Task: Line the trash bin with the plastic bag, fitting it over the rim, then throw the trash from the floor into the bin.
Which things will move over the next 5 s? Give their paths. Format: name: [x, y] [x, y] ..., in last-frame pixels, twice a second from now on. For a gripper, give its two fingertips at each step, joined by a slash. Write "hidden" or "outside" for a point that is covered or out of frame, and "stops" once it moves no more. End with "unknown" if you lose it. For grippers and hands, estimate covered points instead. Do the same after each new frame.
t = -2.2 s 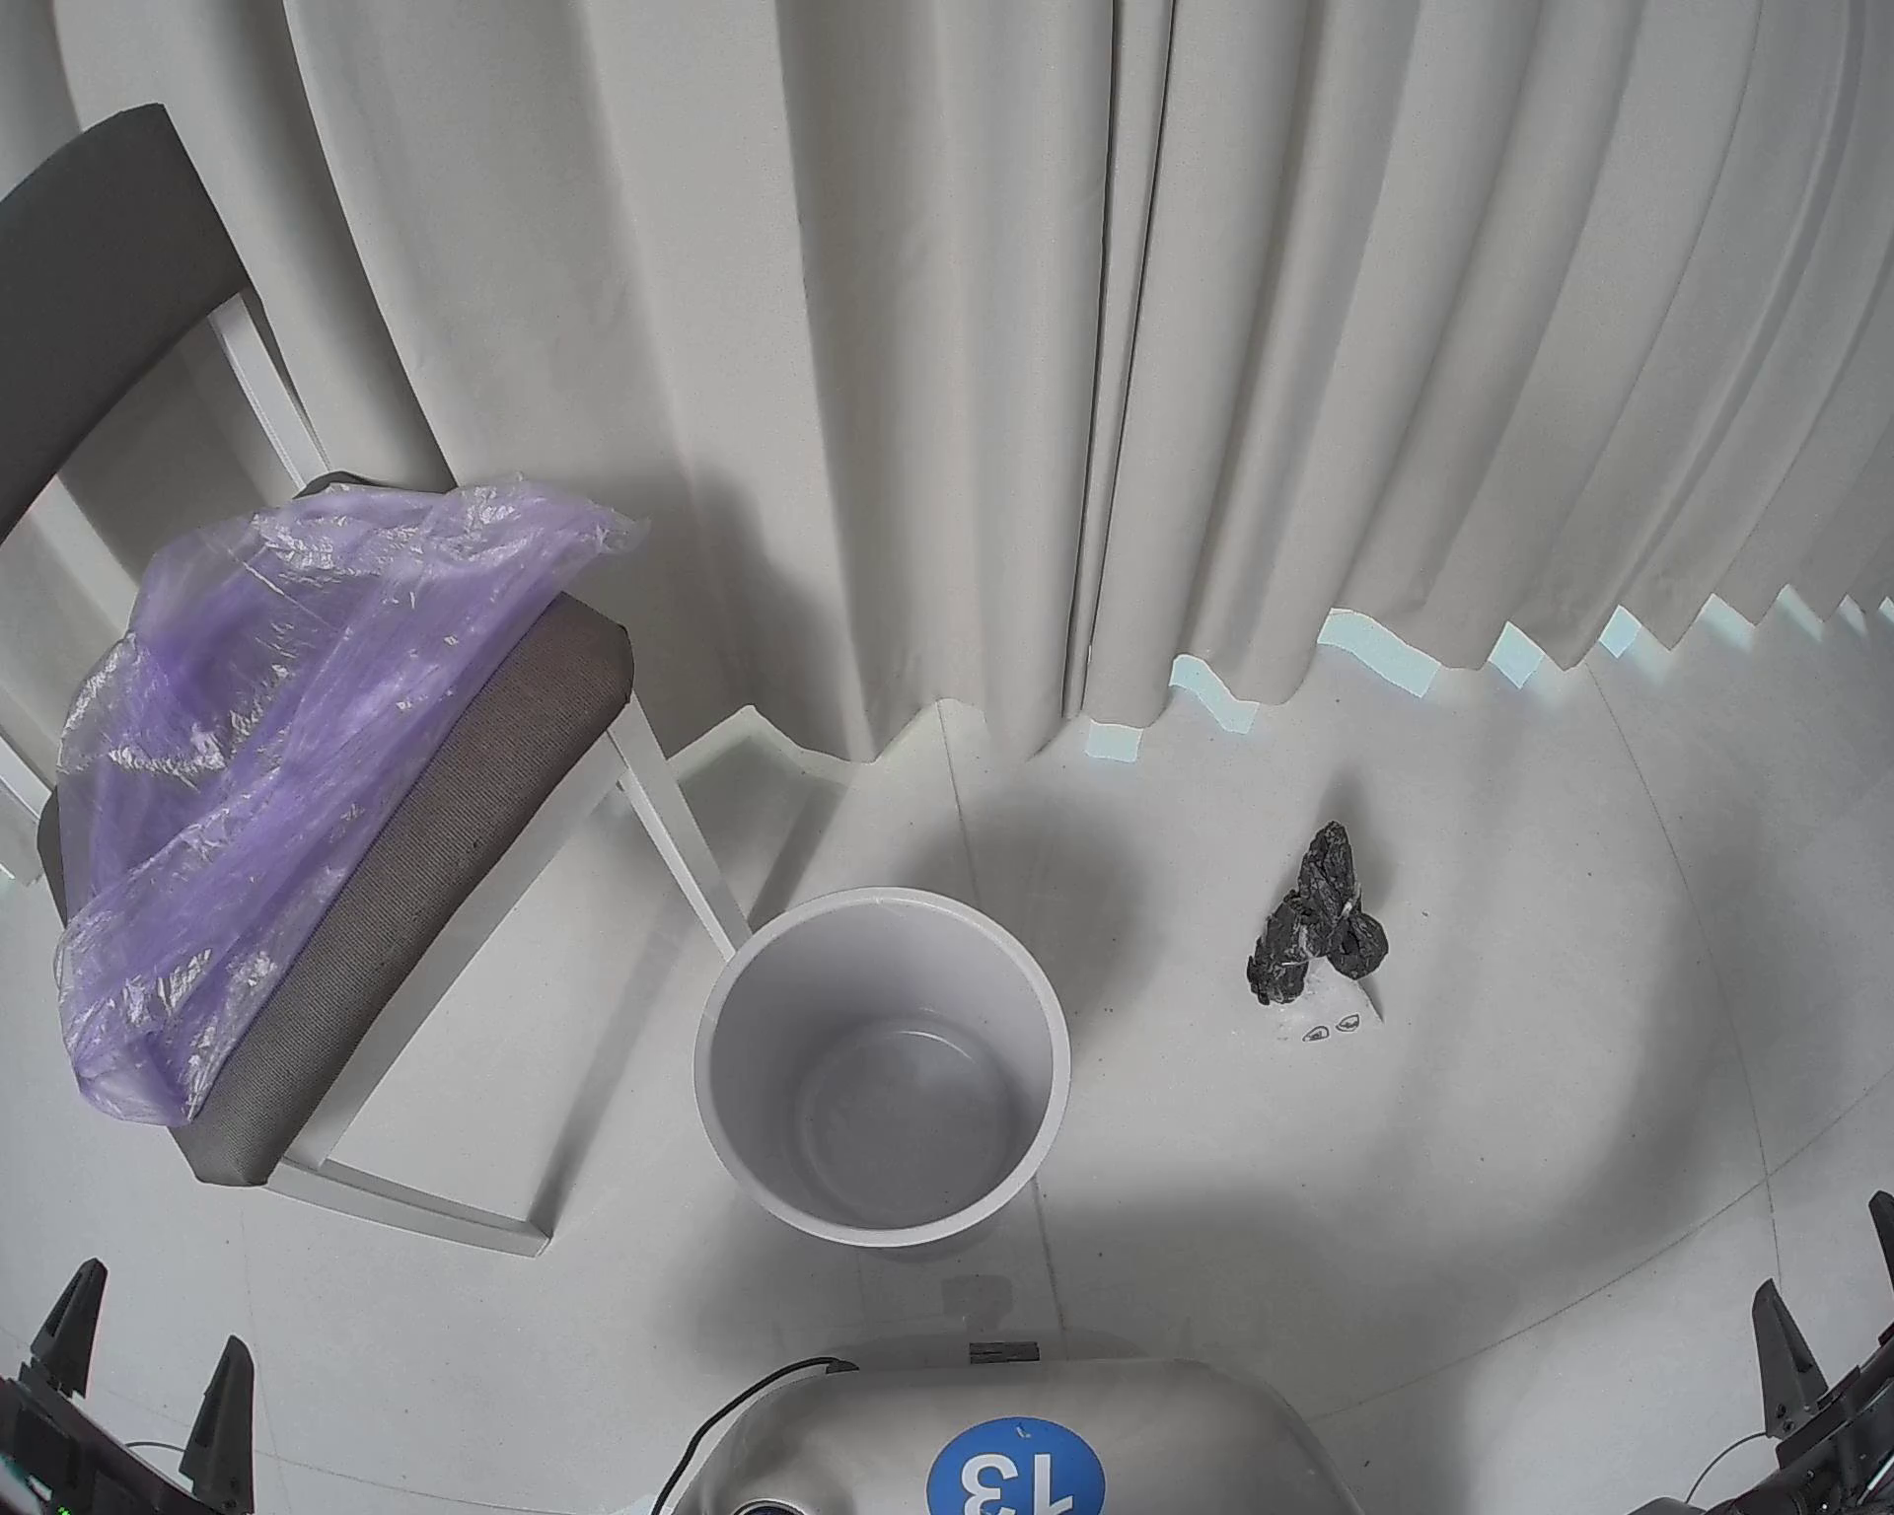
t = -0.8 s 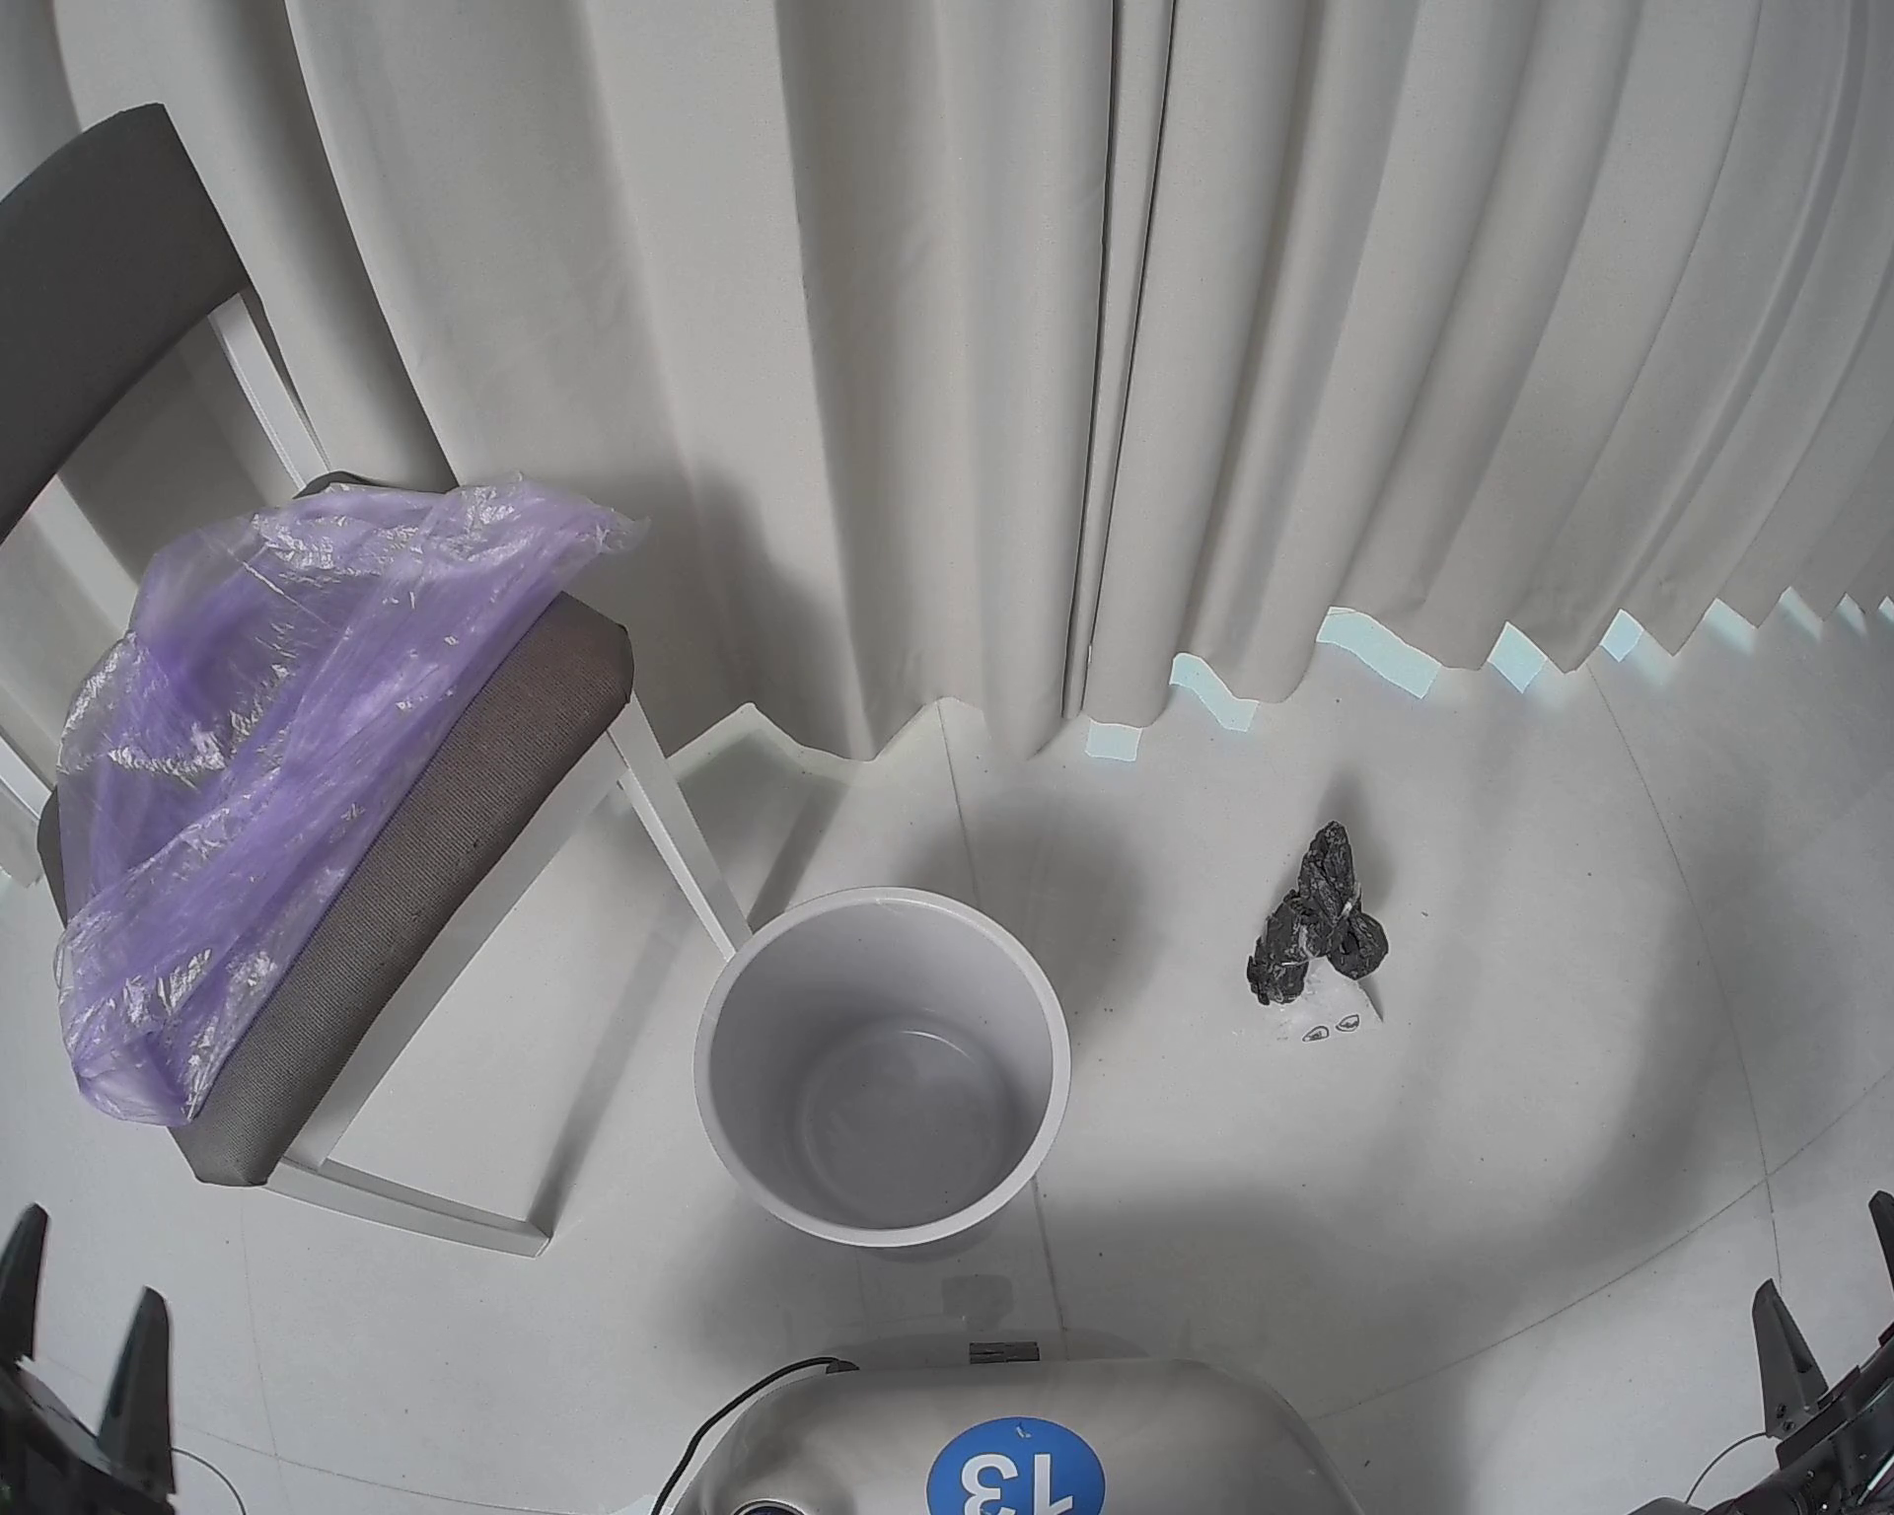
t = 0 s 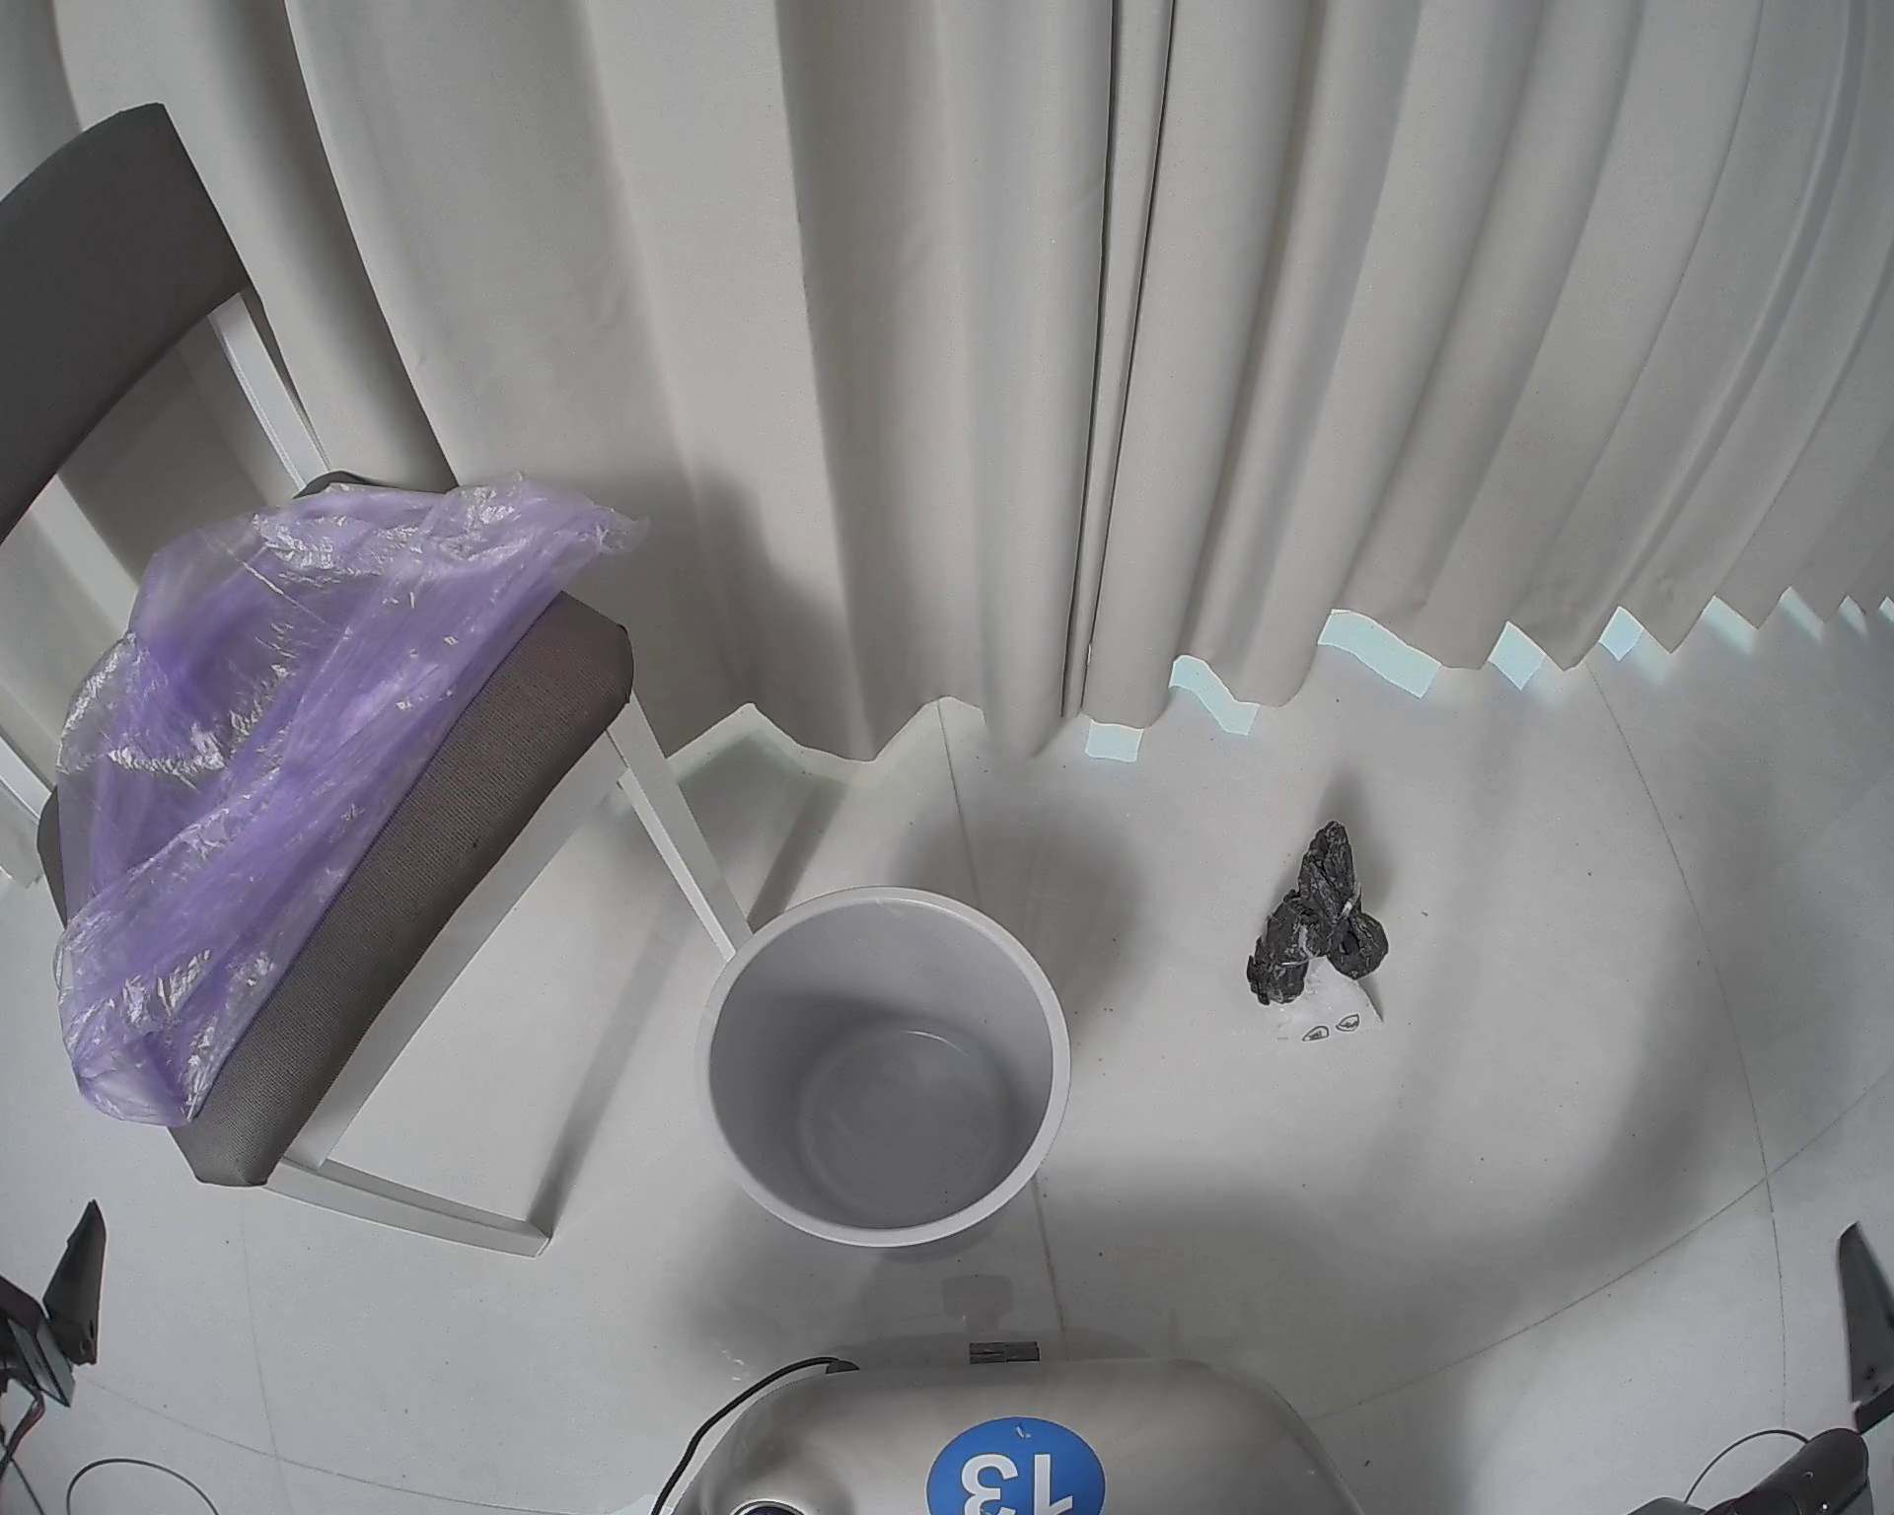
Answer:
robot's left gripper: outside/[101, 1215] outside/[91, 1173] outside/[110, 1171] outside/[111, 1137] outside/[119, 1084] outside/[117, 1073] outside/[103, 1045] outside/[89, 1039] outside/[107, 1053] outside/[94, 1025] outside/[66, 1001]
robot's right gripper: [1883, 1205]/outside outside outside outside outside outside outside outside outside outside outside

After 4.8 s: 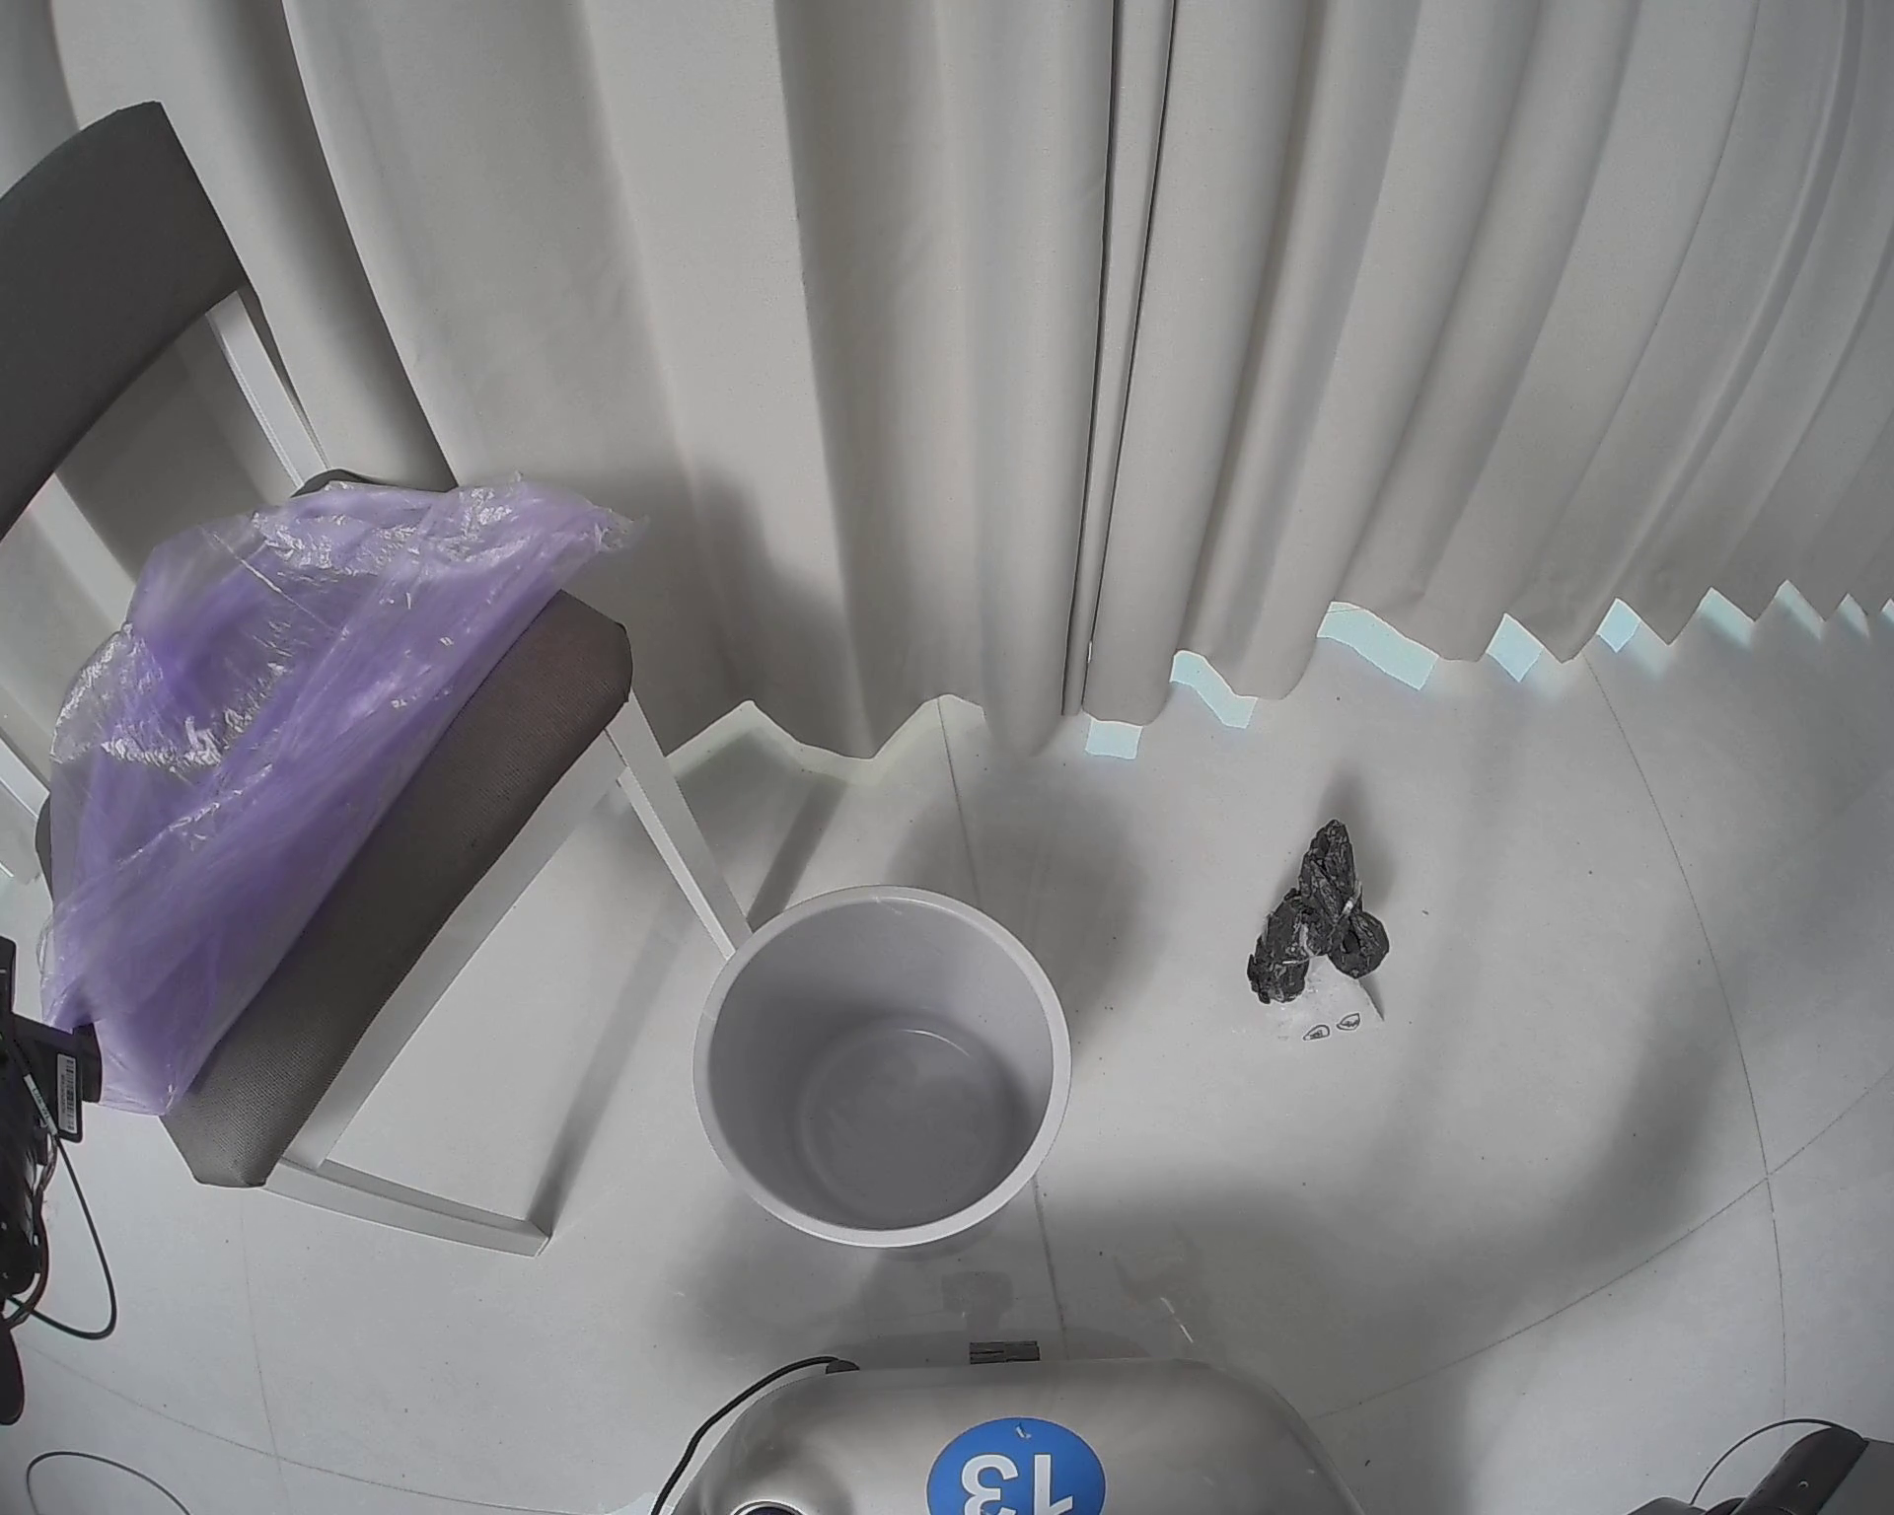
purple plastic bag: [278, 743] [269, 740] [270, 733] [272, 726] [288, 698] [326, 643] [378, 595] [451, 574] [495, 605] [466, 651] [427, 666]
robot's left gripper: outside/[77, 1009] outside/[34, 996] outside outside [32, 764]/[40, 764] [85, 612]/[92, 611] [141, 460]/[148, 458] [195, 357]/[203, 353] [173, 309]/[179, 305] [130, 259]/[136, 254] [126, 271]/[132, 265]
robot's right gripper: outside outside outside outside/[1875, 545] [1602, 324]/[1652, 412] [1139, 832]/[1288, 766] [903, 1121]/[1069, 1007] [867, 1140]/[1033, 1044] [867, 994]/[1038, 956] [855, 981]/[1019, 967] [779, 1082]/[948, 1056]

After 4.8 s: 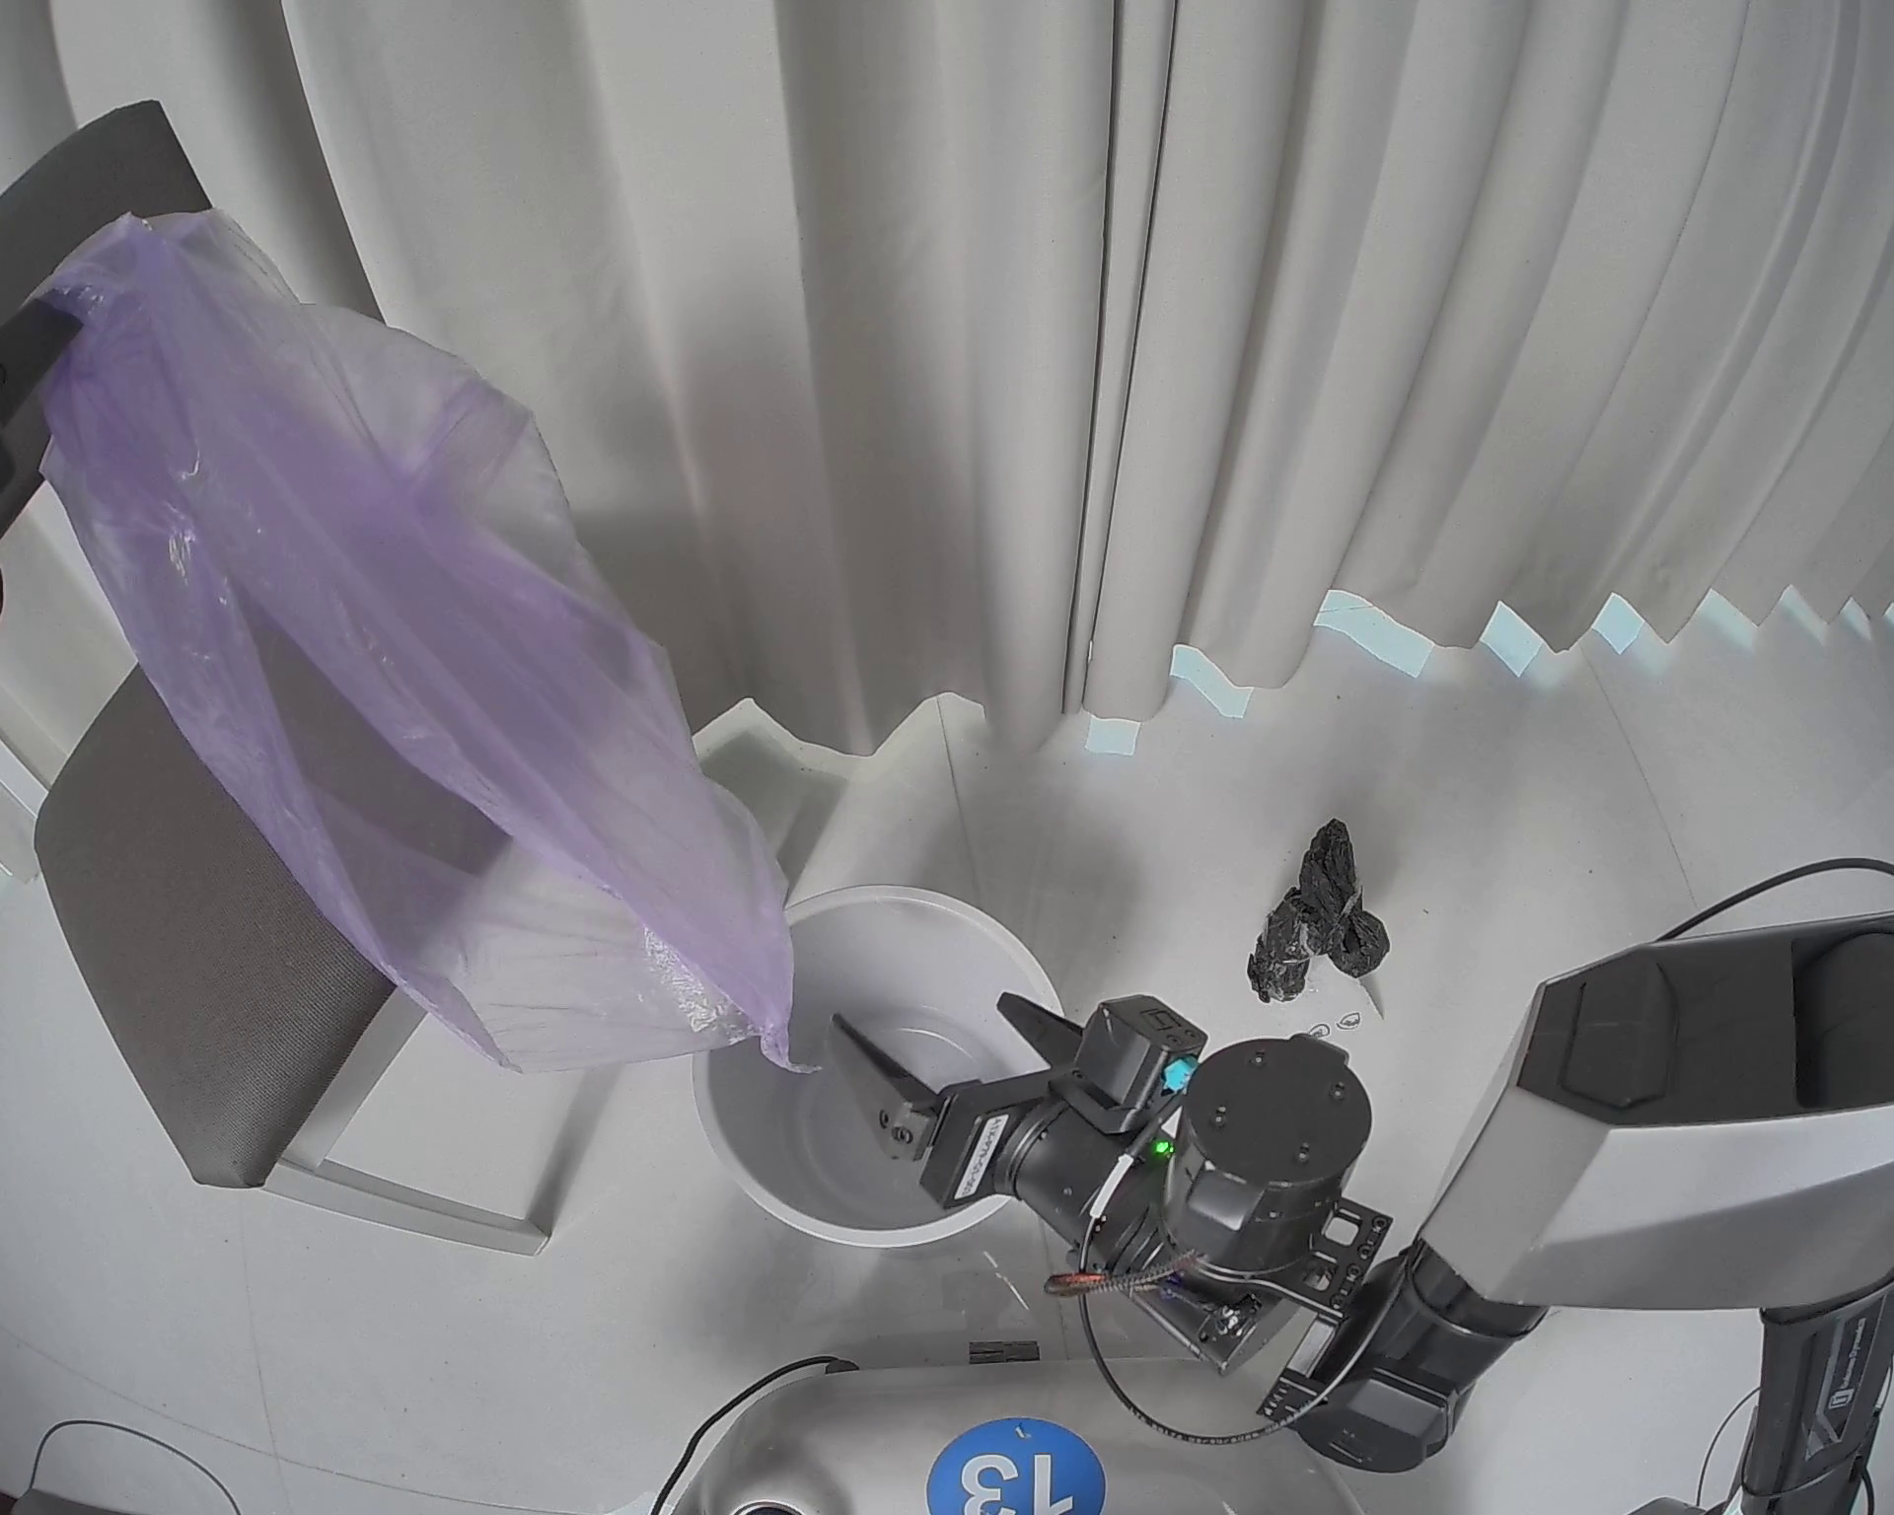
purple plastic bag: [429, 669] [423, 662] [417, 657] [430, 659] [436, 656] [434, 665] [470, 724] [577, 837] [759, 1049] [913, 1201] [942, 1139]
robot's left gripper: [128, 270]/[134, 264] [135, 270]/[141, 265] [137, 258]/[143, 252] [142, 275]/[148, 270] [138, 279]/[144, 274] [135, 301]/[141, 296] [143, 425]/[148, 421] [190, 800]/[196, 803] [340, 1164]/[346, 1172] [539, 1152]/[546, 1158] [672, 1164]/[679, 1168]
robot's right gripper: [824, 1040]/[988, 1019] [739, 1092]/[910, 1064] [685, 1092]/[858, 1068] [768, 938]/[935, 960] [771, 916]/[932, 946] [730, 932]/[882, 958] [854, 926]/[862, 927] [1094, 944]/[1102, 944] [1269, 1145]/[1276, 1139] [1345, 1112]/[1350, 1106] [1224, 986]/[1230, 984]

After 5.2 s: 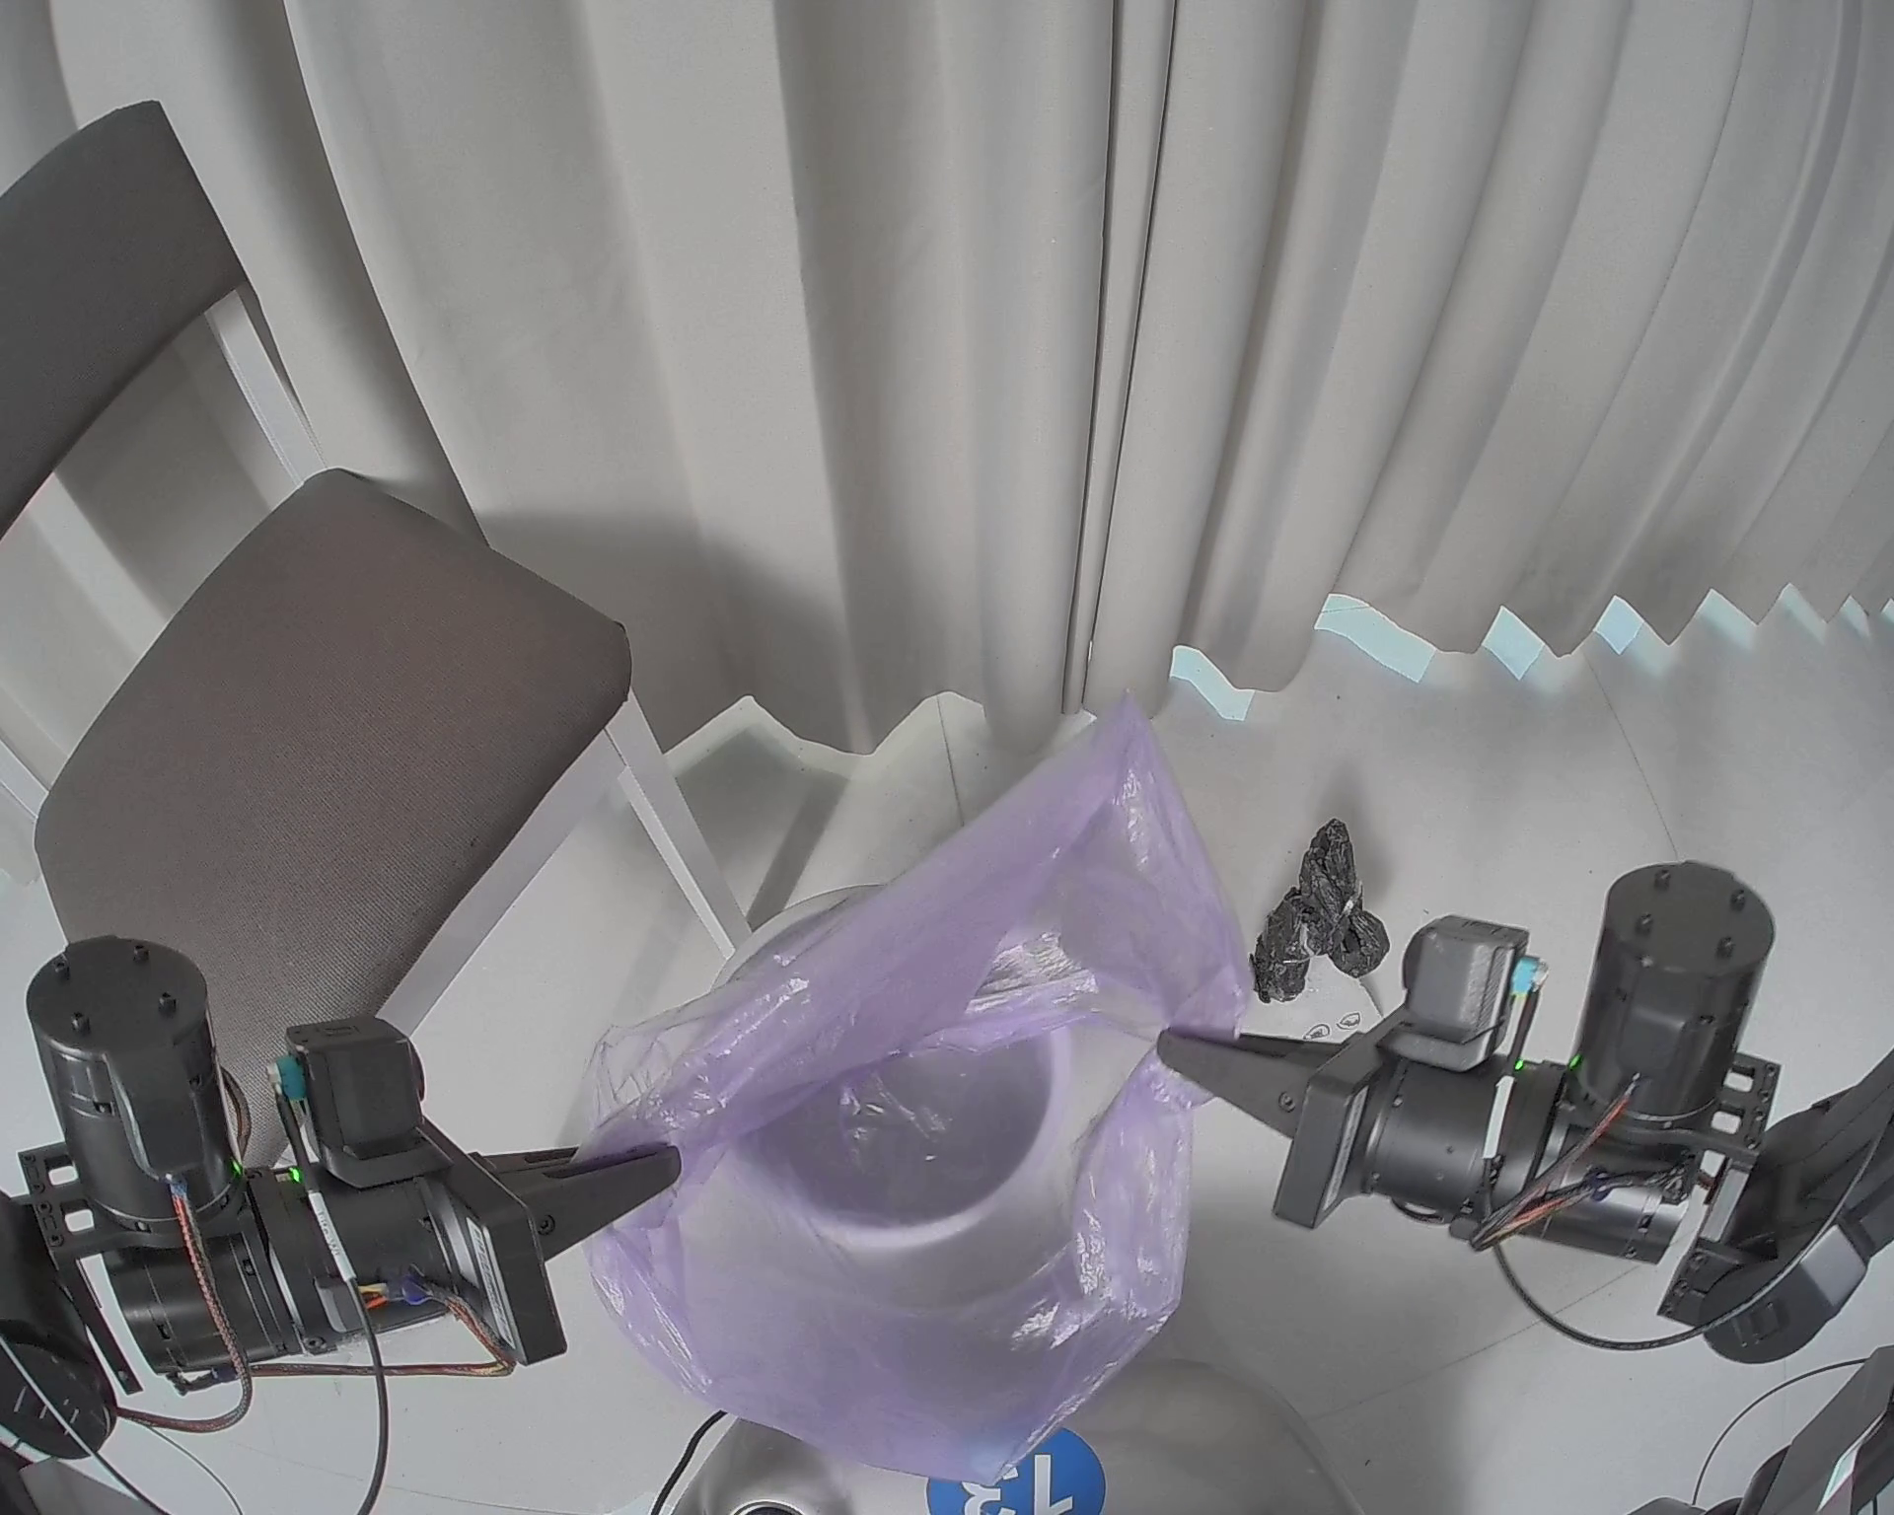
purple plastic bag: [938, 1124] [900, 1139] [925, 1109] [950, 1078] [971, 1065] [975, 1124] [973, 1154] [967, 1164] [961, 1174] [952, 1144] [948, 1121]
robot's left gripper: [668, 1171]/[675, 1176] [701, 1113]/[708, 1116] [740, 974]/[747, 975] [760, 1040]/[766, 1040] [737, 1048]/[743, 1048] [688, 1149]/[694, 1149] [659, 1184]/[665, 1186] [653, 1247]/[658, 1250] [660, 1241]/[666, 1244] [672, 1143]/[678, 1144] [685, 1089]/[691, 1089]
robot's right gripper: [1148, 1066]/[1155, 1063] [1128, 1056]/[1135, 1054] [1208, 919]/[1214, 920] [1209, 934]/[1214, 935] [1272, 1028]/[1278, 1027] [1340, 1082]/[1346, 1079] [1373, 1166]/[1379, 1162] [1381, 1227]/[1386, 1222] [1338, 1222]/[1344, 1217] [1269, 1090]/[1275, 1089] [1251, 1043]/[1257, 1043]

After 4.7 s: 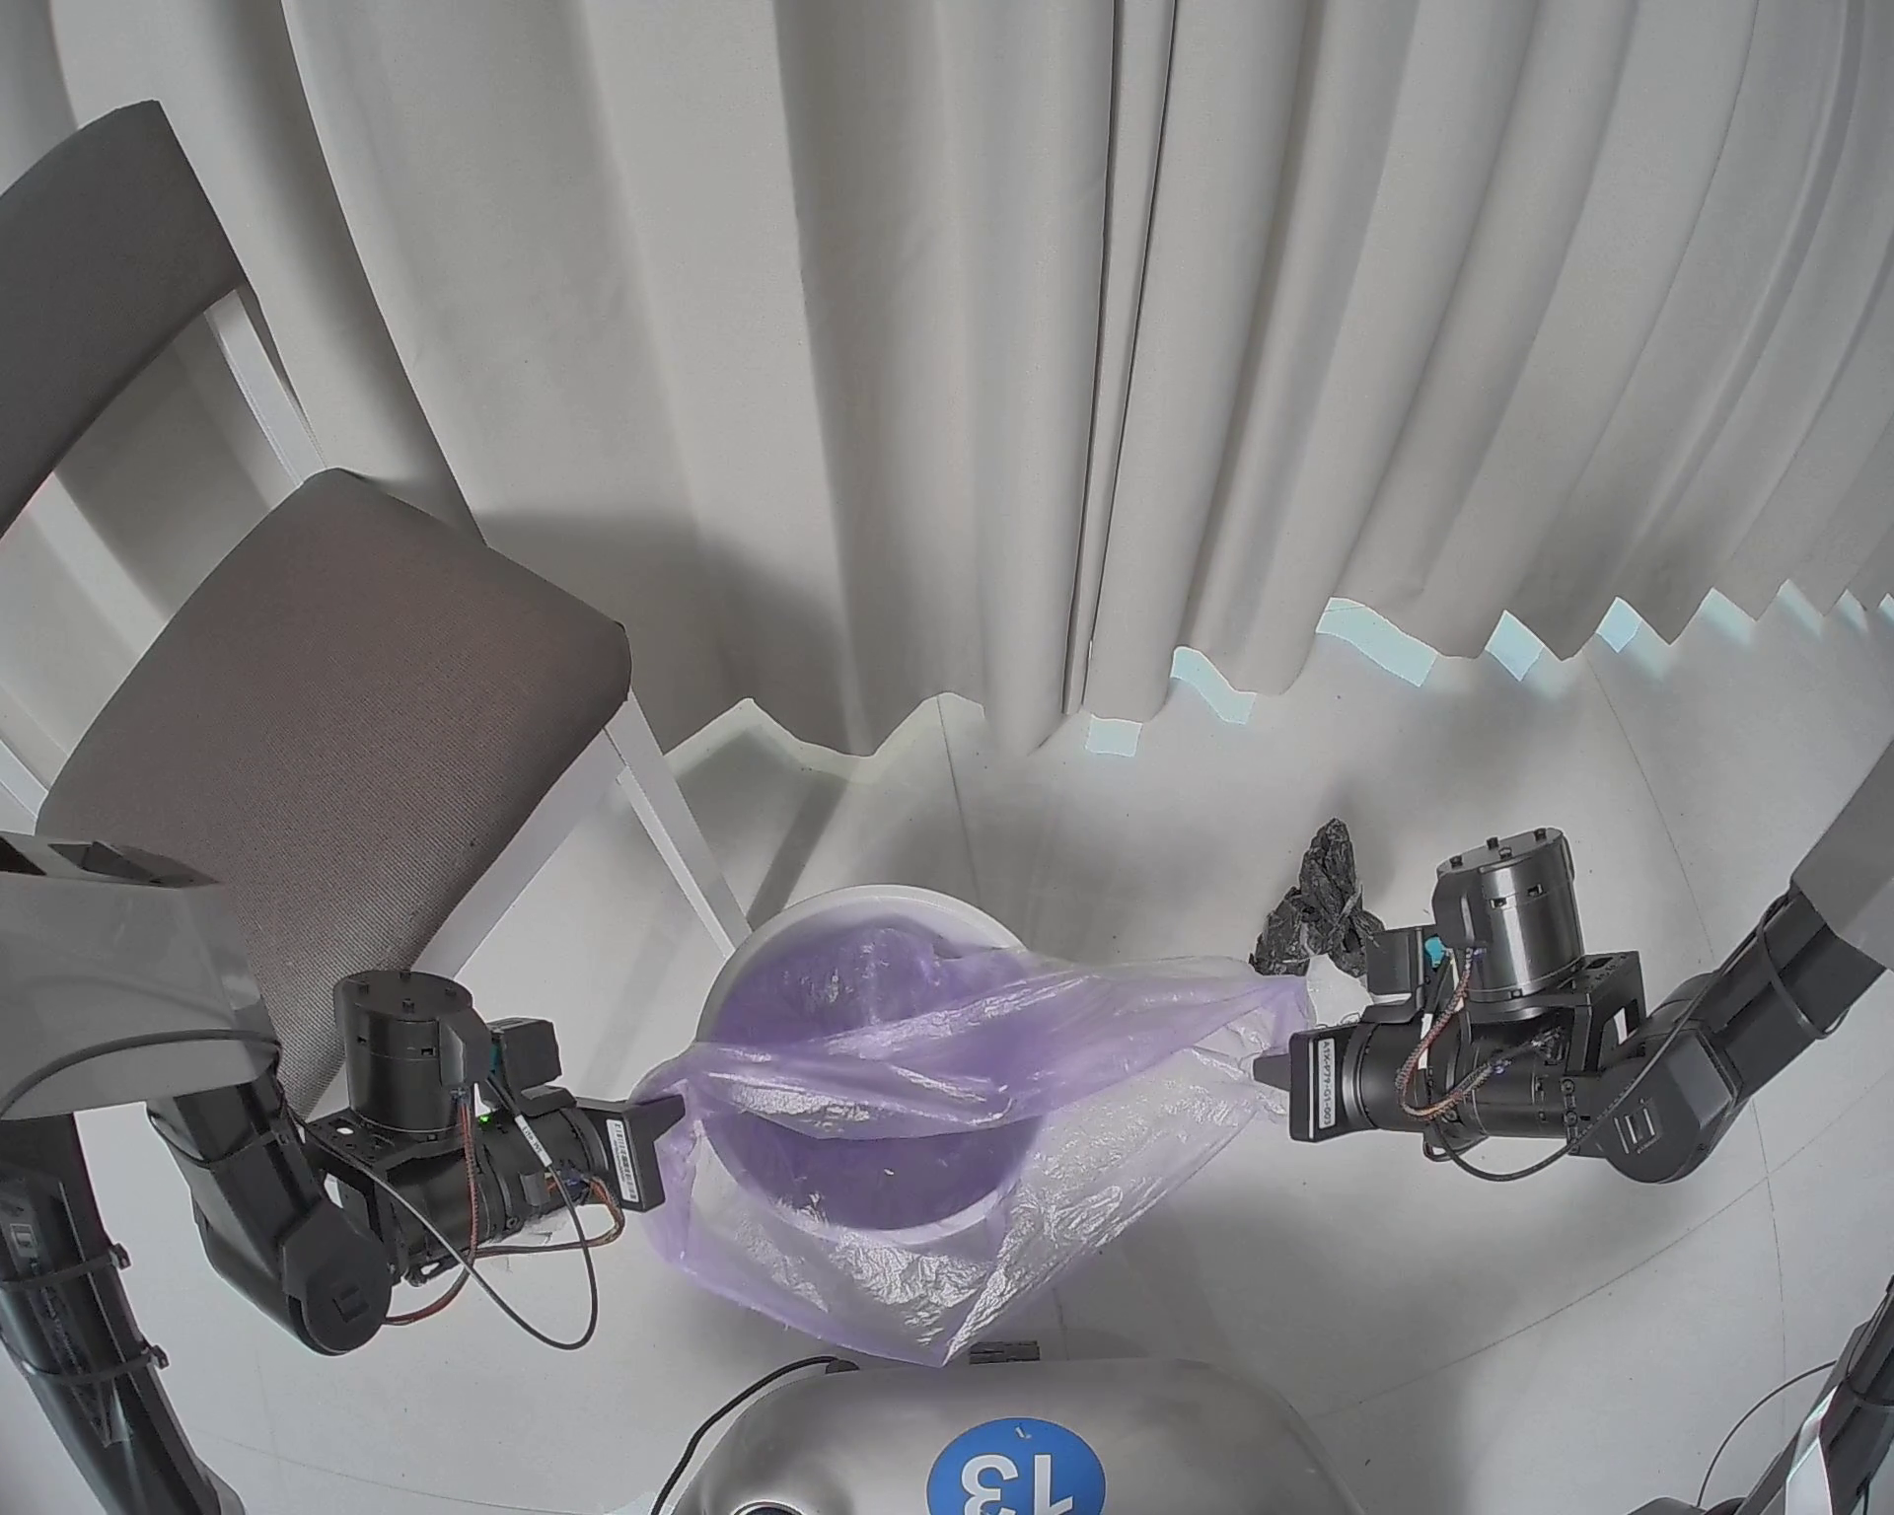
purple plastic bag: [947, 1121] [949, 1121] [952, 1121] [960, 1124] [978, 1130] [990, 1137] [985, 1135] [965, 1130] [937, 1145] stops
robot's left gripper: [678, 1105]/[685, 1106] [684, 1076]/[690, 1076] [683, 1083]/[689, 1083] [698, 1113]/[702, 1113] [729, 1085]/[733, 1083] [803, 1073]/[808, 1071] [729, 1062]/[734, 1061] [686, 1095]/[691, 1095] [642, 1111]/[647, 1112] [637, 1090]/[642, 1090] [660, 1132]/[665, 1133]
robot's right gripper: [1258, 1063]/[1264, 1062] [1232, 1031]/[1238, 1031] [1235, 1066]/[1241, 1065] [1309, 1025]/[1315, 1024] [1294, 1061]/[1300, 1059] [1250, 1104]/[1257, 1102] [1271, 1083]/[1277, 1081] [1275, 1097]/[1281, 1095] [1187, 1140]/[1193, 1138] [1141, 1231]/[1253, 1173] [1190, 1231]/[1310, 1148]

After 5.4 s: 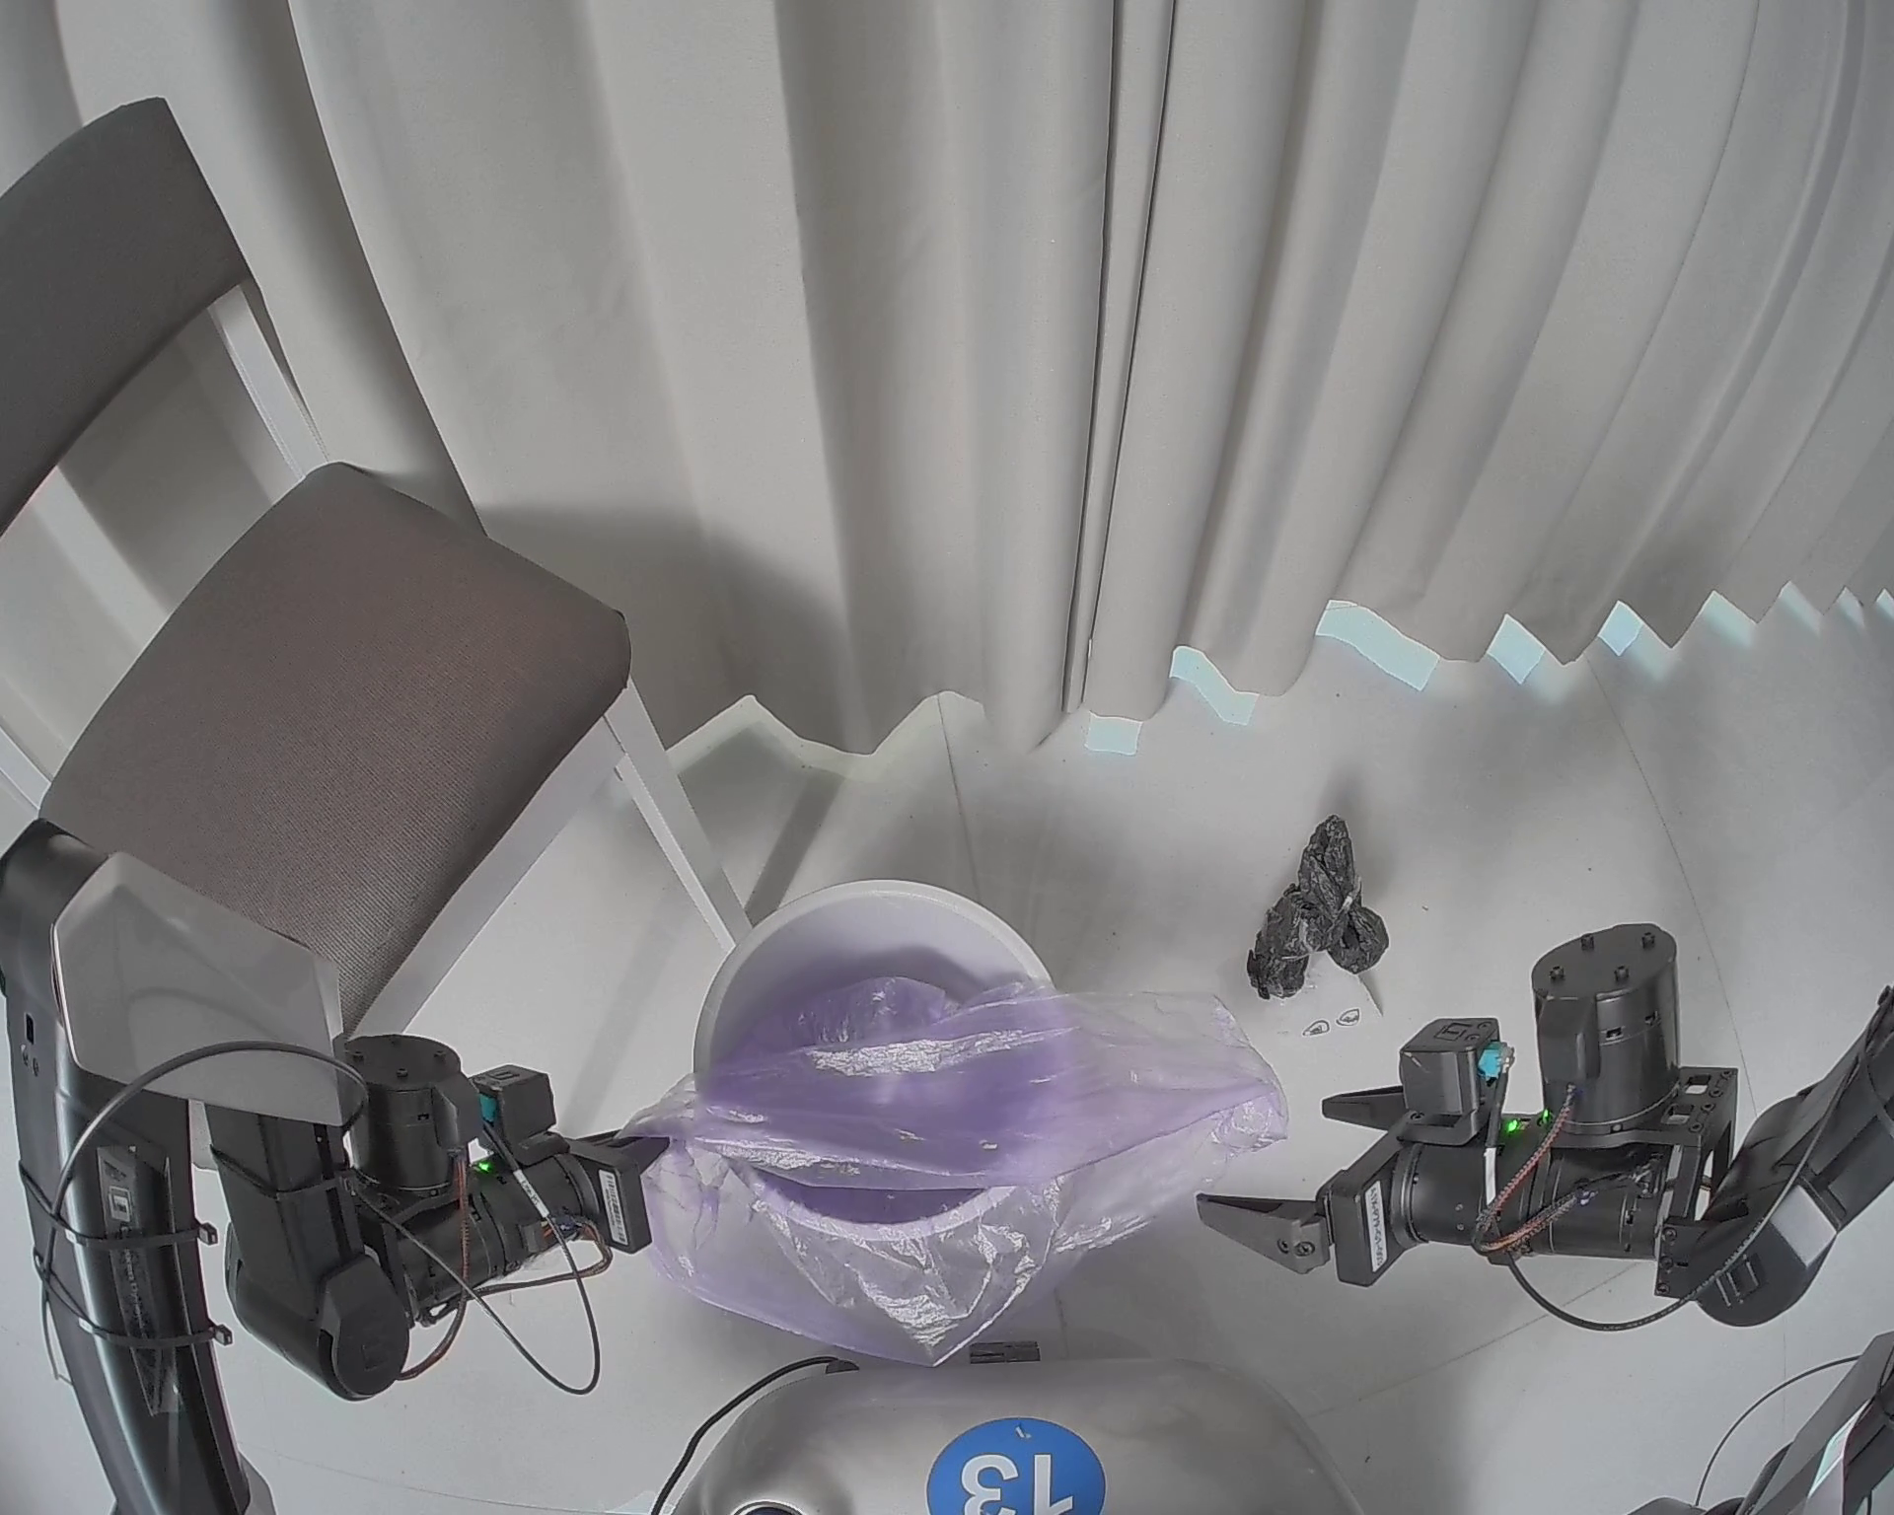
purple plastic bag: [941, 1151] [933, 1153] [922, 1152] [914, 1151] [910, 1151] [909, 1133] [910, 1102] [911, 1072] stops
robot's left gripper: [661, 1139]/[667, 1141] [663, 1123]/[669, 1125] [588, 1088]/[716, 1133] [529, 1104]/[657, 1179] [518, 1092]/[648, 1168] [515, 1088]/[645, 1164] [516, 1087]/[648, 1167] [522, 1089]/[655, 1171] [529, 1093]/[662, 1177] [553, 1086]/[688, 1173] [625, 1025]/[774, 1106]
robot's right gripper: [1206, 1200]/[1327, 1109] [1163, 1233]/[1287, 1127] [997, 1208]/[1139, 1093] [910, 1281]/[1019, 1145] [898, 1229]/[983, 1132] [953, 1091]/[958, 1085] [932, 865]/[939, 861] [886, 792]/[893, 790] [801, 751]/[929, 710] [853, 915]/[992, 851] [995, 911]/[1138, 843]

